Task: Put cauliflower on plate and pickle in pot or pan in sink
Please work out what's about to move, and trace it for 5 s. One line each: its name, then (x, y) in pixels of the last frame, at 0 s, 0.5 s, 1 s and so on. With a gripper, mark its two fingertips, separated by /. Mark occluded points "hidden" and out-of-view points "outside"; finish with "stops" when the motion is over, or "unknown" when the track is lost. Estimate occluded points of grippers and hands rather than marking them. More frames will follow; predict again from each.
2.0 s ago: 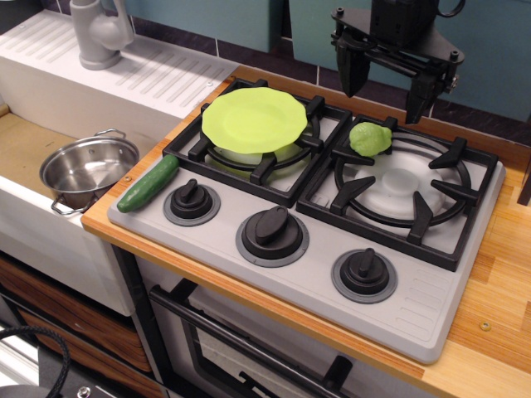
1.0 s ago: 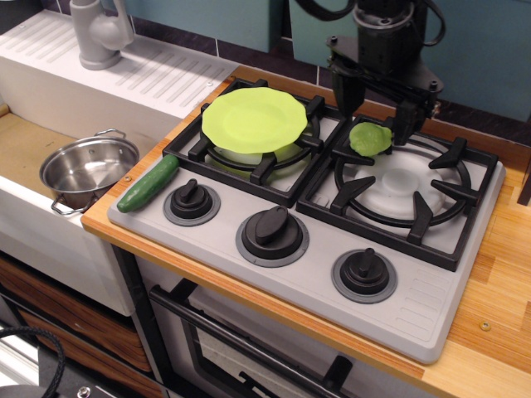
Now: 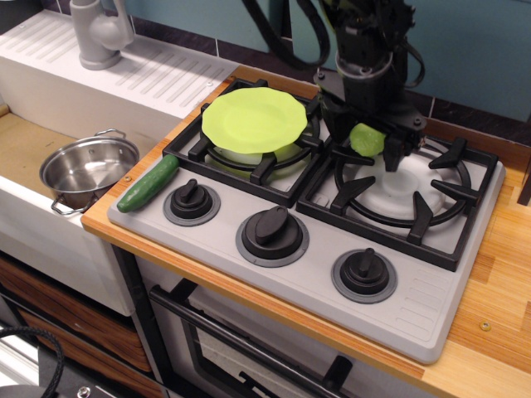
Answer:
light green toy cauliflower: (370, 139) (372, 140) (379, 137) (369, 117) (331, 96) (300, 82) (275, 76) (275, 100) (275, 105) stops
black robot gripper: (339, 143)/(391, 172) (345, 145)/(394, 171) (355, 143)/(392, 161) (344, 123)/(383, 142) (309, 99)/(344, 119) (280, 84)/(310, 104) (256, 79)/(281, 99) (243, 85)/(278, 110) (245, 94)/(282, 120) (243, 80)/(279, 105) (241, 66)/(276, 90)

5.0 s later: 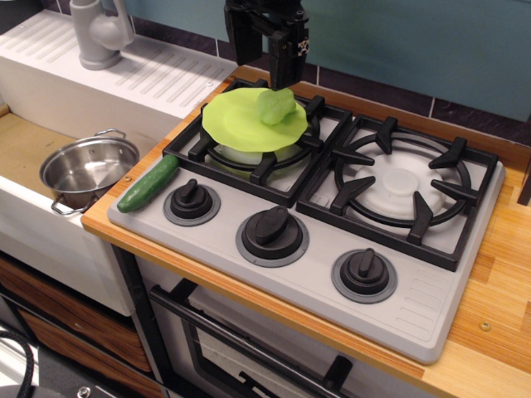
dark green pickle: (149, 184) (149, 184) (149, 184) (149, 184) (149, 184) (149, 184) (149, 184) (137, 168) (115, 90) (90, 108) (70, 143)
black robot gripper: (241, 66)/(276, 90) (203, 80)/(241, 108) (140, 76)/(183, 108) (128, 112)/(174, 142) (124, 133)/(171, 161) (120, 160)/(167, 186) (119, 179)/(161, 201) (122, 165)/(146, 178) (101, 87)/(119, 98) (77, 104)/(94, 115) (58, 139)/(74, 149)

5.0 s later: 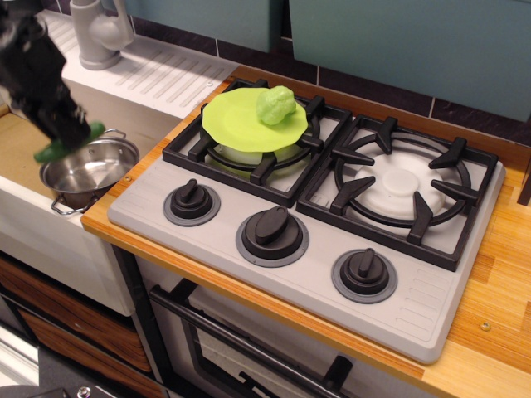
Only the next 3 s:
dark green pickle: (70, 143) (77, 175) (83, 177) (88, 172) stops
black robot gripper: (58, 139)/(74, 149) (65, 166)/(82, 178) (67, 160)/(86, 170) (61, 131)/(92, 141) (62, 75)/(99, 83) (67, 52)/(105, 57) (63, 52)/(101, 57)

